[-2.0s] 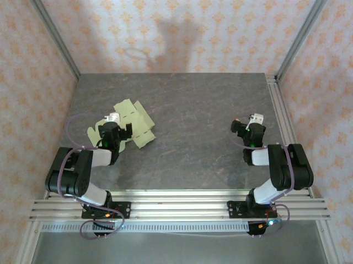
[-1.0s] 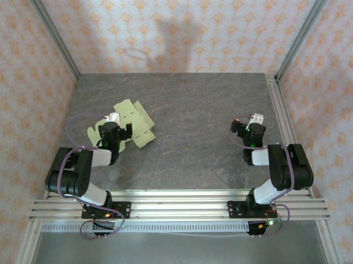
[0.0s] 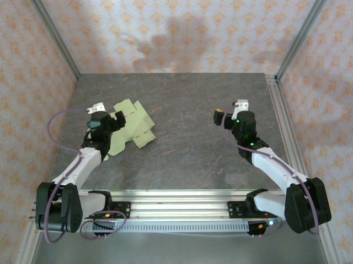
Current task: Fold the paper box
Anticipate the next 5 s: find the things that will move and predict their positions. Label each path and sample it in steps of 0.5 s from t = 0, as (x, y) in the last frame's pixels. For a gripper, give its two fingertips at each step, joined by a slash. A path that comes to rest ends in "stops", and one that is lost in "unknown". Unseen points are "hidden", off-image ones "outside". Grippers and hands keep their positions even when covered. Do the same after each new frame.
light green paper box blank: (122, 128) (122, 128) (141, 119) (151, 121) (161, 123) (166, 123) (167, 130) (168, 133) (169, 134) (171, 131) (175, 125)
robot's left gripper: (98, 120)/(118, 113) (100, 135)/(112, 124) (124, 131)/(133, 122) (145, 132)/(155, 122) (130, 125)/(145, 117) (128, 129)/(144, 121) (127, 131)/(144, 124) (128, 132)/(146, 125) (134, 133)/(152, 127) (137, 133)/(154, 127) (142, 130)/(159, 124)
robot's right gripper: (219, 110)/(239, 110) (190, 123)/(208, 118) (188, 120)/(207, 119) (191, 120)/(207, 127) (193, 130)/(199, 136) (196, 132)/(196, 132) (198, 122)/(198, 122) (200, 123)/(212, 125) (200, 123)/(206, 126) (207, 127)/(207, 127) (206, 121)/(212, 129)

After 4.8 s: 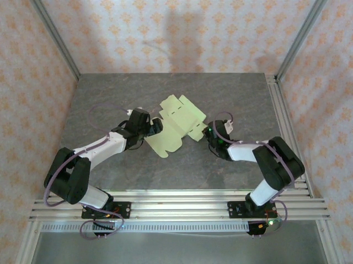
light green paper box blank: (174, 124) (175, 125) (175, 125) (175, 125) (174, 125) (180, 127) (182, 130) (180, 130) stops
robot's left gripper: (141, 130)/(158, 124) (151, 129)/(166, 123) (171, 126)/(177, 124) (172, 127)/(176, 125) (172, 127)/(176, 125) (159, 126)/(174, 122) (161, 129)/(175, 125) (161, 129)/(175, 125) (161, 130)/(175, 126) (166, 127)/(177, 125) (173, 132)/(174, 132)
robot's right gripper: (208, 128)/(208, 129) (209, 109)/(220, 116) (199, 114)/(213, 114) (196, 113)/(204, 113) (196, 112)/(197, 112) (204, 118)/(204, 118) (208, 125)/(208, 125) (205, 127)/(205, 127) (197, 129)/(207, 125) (207, 120)/(217, 123) (211, 125)/(216, 128)

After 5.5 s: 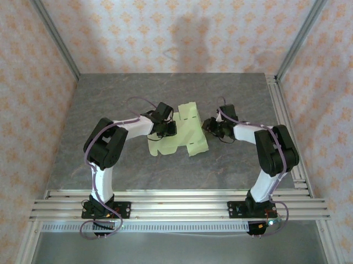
robot's left gripper: (173, 132)/(175, 132) (173, 132)/(174, 132) (173, 132)/(174, 132) (173, 133)/(175, 132) (173, 133)/(175, 132) (171, 133)/(175, 132) (158, 125)/(173, 122) (160, 113)/(174, 110) (167, 116)/(176, 115) (174, 116)/(182, 117) (177, 120)/(185, 121)
robot's right gripper: (203, 126)/(207, 129) (201, 126)/(206, 129) (198, 130)/(204, 130) (200, 122)/(211, 123) (202, 128)/(207, 128) (204, 129)/(204, 129) (207, 131)/(207, 131) (203, 130)/(203, 130) stops

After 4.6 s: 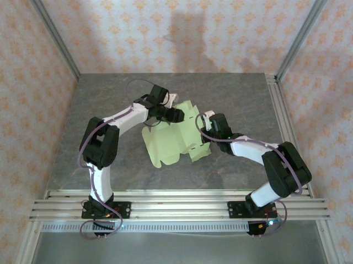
light green paper box blank: (176, 135) (176, 136) (176, 138) (176, 138) (175, 137) (175, 138) (174, 142) (174, 145) stops
robot's left gripper: (175, 117)/(183, 118) (177, 122)/(185, 123) (176, 130)/(182, 130) (175, 130)/(181, 130) (173, 129)/(179, 129) (157, 117)/(168, 116) (143, 122)/(155, 119) (144, 121)/(156, 117) (145, 122)/(158, 117) (146, 122)/(159, 118) (147, 123)/(160, 119)
robot's right gripper: (204, 129)/(204, 129) (203, 130)/(204, 130) (203, 131)/(203, 131) (202, 133)/(203, 133) (201, 131)/(201, 131) (199, 129)/(199, 129) (197, 129)/(197, 129) (193, 135)/(198, 130) (196, 133)/(205, 129) stops

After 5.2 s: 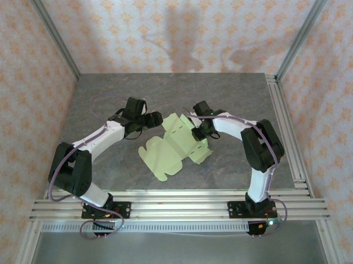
robot's left gripper: (147, 123)/(160, 119) (148, 122)/(161, 118) (162, 106)/(176, 102) (177, 105)/(189, 104) (176, 111)/(188, 111) (176, 112)/(189, 111) (176, 110)/(189, 110) (177, 110)/(189, 110) (178, 108)/(189, 109) (174, 116)/(183, 116) (174, 117)/(182, 116)
robot's right gripper: (196, 137)/(200, 134) (198, 136)/(198, 136) (197, 131)/(197, 131) (194, 129)/(194, 129) (196, 130)/(196, 130) (196, 129)/(196, 129) (195, 131)/(195, 131) (195, 132)/(195, 132) (195, 131)/(195, 131) stops

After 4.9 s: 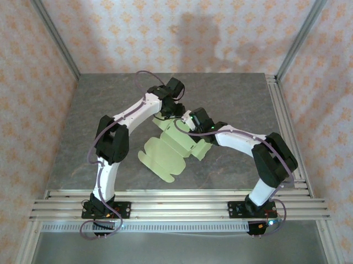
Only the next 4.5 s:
robot's left gripper: (174, 117)/(182, 117) (176, 119)/(181, 117) (181, 116)/(183, 115) (182, 115)/(184, 114) (178, 115)/(186, 109) (156, 109)/(173, 99) (134, 117)/(151, 109) (130, 122)/(147, 114) stops

